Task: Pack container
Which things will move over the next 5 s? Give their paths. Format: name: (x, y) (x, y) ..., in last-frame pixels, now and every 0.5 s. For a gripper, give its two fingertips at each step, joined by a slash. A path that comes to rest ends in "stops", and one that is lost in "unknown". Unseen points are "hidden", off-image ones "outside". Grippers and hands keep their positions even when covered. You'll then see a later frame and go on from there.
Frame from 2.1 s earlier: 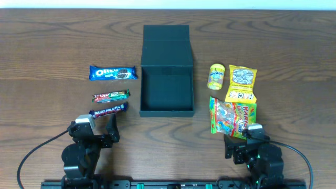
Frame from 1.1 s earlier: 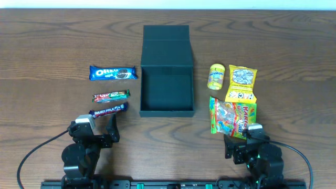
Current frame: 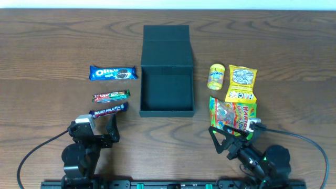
green Haribo candy bag: (233, 118) (233, 119) (233, 118) (234, 118) (231, 122) (231, 122) (217, 105) (203, 87) (182, 86) (170, 97) (169, 98)
robot's right gripper: (211, 129)/(224, 127) (226, 112)/(248, 123) (226, 110)/(245, 116) (232, 110)/(232, 110) (228, 98)/(228, 98) (219, 109)/(237, 110) (223, 115)/(225, 116) (217, 101)/(217, 101) (168, 86)/(168, 86) (154, 93)/(172, 89) (163, 88)/(163, 88)

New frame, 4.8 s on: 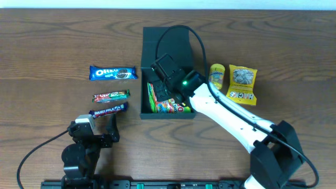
robot's left gripper: (88, 117)/(113, 116) (88, 117)/(113, 116) (88, 117)/(113, 116) (93, 115)/(117, 115) (88, 94)/(108, 89) (94, 56)/(111, 40) (105, 75)/(117, 54) (110, 80)/(115, 59) (110, 79)/(115, 60) (112, 81)/(115, 69) (109, 78)/(112, 71)
robot's right gripper: (156, 91)/(169, 87) (167, 101)/(167, 101) (166, 105)/(166, 105) (161, 79)/(188, 69) (168, 76)/(195, 67) (180, 67)/(208, 60) (189, 60)/(217, 55) (202, 52)/(230, 50) (211, 49)/(239, 49) (211, 49)/(239, 49) (232, 44)/(261, 48)

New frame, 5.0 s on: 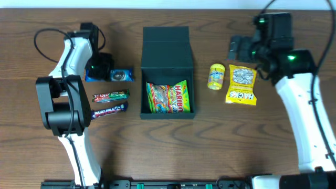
blue Oreo pack: (110, 75) (152, 55) (171, 77) (167, 83) (167, 82) (167, 81) (167, 81) (167, 81) (167, 81) hidden hidden
yellow Hacks candy bag: (242, 85) (242, 85) (242, 85) (242, 85) (242, 85) (242, 84) (242, 81) (241, 70) (197, 71) (159, 84) (151, 93)
robot's left gripper: (109, 78)/(112, 71) (148, 56)/(153, 49) (170, 80)/(173, 73) (164, 81)/(172, 59) (148, 65)/(166, 48) (104, 46)/(131, 38) (101, 46)/(128, 38) (101, 45)/(128, 38) (86, 45)/(113, 34) (70, 49)/(94, 34) (72, 50)/(96, 35)
robot's right gripper: (232, 44)/(261, 48) (258, 45)/(286, 55) (258, 45)/(285, 56) (257, 45)/(285, 56) (252, 51)/(279, 61) (241, 74)/(263, 81) (239, 84)/(250, 88) (247, 82)/(248, 83) (195, 70)/(196, 70) (155, 89)/(155, 89) (153, 96)/(153, 96)

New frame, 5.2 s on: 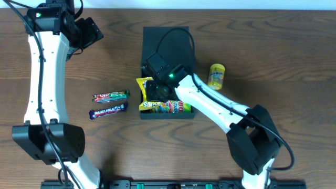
robot's left gripper: (72, 50)/(96, 35) (72, 50)/(96, 35) (72, 50)/(96, 35) (72, 52)/(96, 37) (72, 52)/(96, 37) (72, 54)/(96, 39) (72, 54)/(96, 40) (72, 57)/(96, 42) (71, 57)/(95, 43) stops
robot's right gripper: (153, 97)/(154, 97) (145, 101)/(167, 100) (158, 86)/(158, 86) (156, 98)/(156, 98) (152, 92)/(152, 92) (148, 88)/(148, 88) (148, 87)/(148, 87) (150, 88)/(150, 88) (193, 48)/(193, 48) (209, 65)/(230, 68) (209, 78)/(221, 81)

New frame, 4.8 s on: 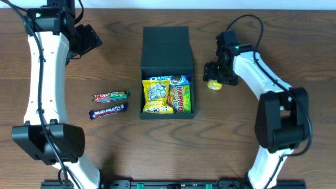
yellow Mentos bottle: (216, 77) (217, 73) (205, 81) (186, 97) (183, 101) stops
robot's left gripper: (69, 58)/(93, 43) (69, 58)/(93, 44) (69, 56)/(93, 42) (69, 56)/(93, 42) (68, 57)/(93, 43) (81, 82)/(106, 77) (94, 75)/(113, 87) (101, 83)/(121, 81) (105, 106)/(117, 89) (107, 104)/(113, 87) (106, 102)/(111, 87)
robot's right gripper: (206, 78)/(225, 81) (211, 80)/(221, 82) (189, 76)/(200, 76) (165, 100)/(183, 96) (172, 87)/(191, 84) (185, 77)/(205, 76) (185, 75)/(206, 73) (185, 73)/(207, 71) (184, 73)/(207, 71) (183, 71)/(207, 69) (183, 70)/(206, 68)

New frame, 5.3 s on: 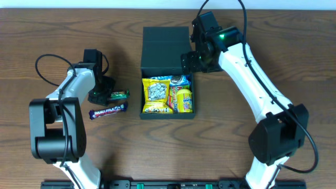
red and green KitKat bar: (111, 96) (112, 93) (116, 67) (158, 67) (170, 73) (172, 80) (173, 83) stops
robot's left gripper: (106, 101)/(111, 88) (108, 93)/(110, 89) (108, 67)/(109, 65) (159, 63)/(160, 61) (166, 70)/(166, 61) (139, 69)/(151, 47) (98, 84)/(126, 84) (101, 106)/(120, 121) (97, 96)/(113, 113) (105, 101)/(119, 116) (112, 105)/(116, 109)
robot's right gripper: (184, 69)/(207, 67) (187, 68)/(211, 66) (229, 60)/(253, 64) (237, 61)/(261, 67) (237, 60)/(261, 67) (237, 61)/(262, 68) (236, 61)/(261, 67) stops

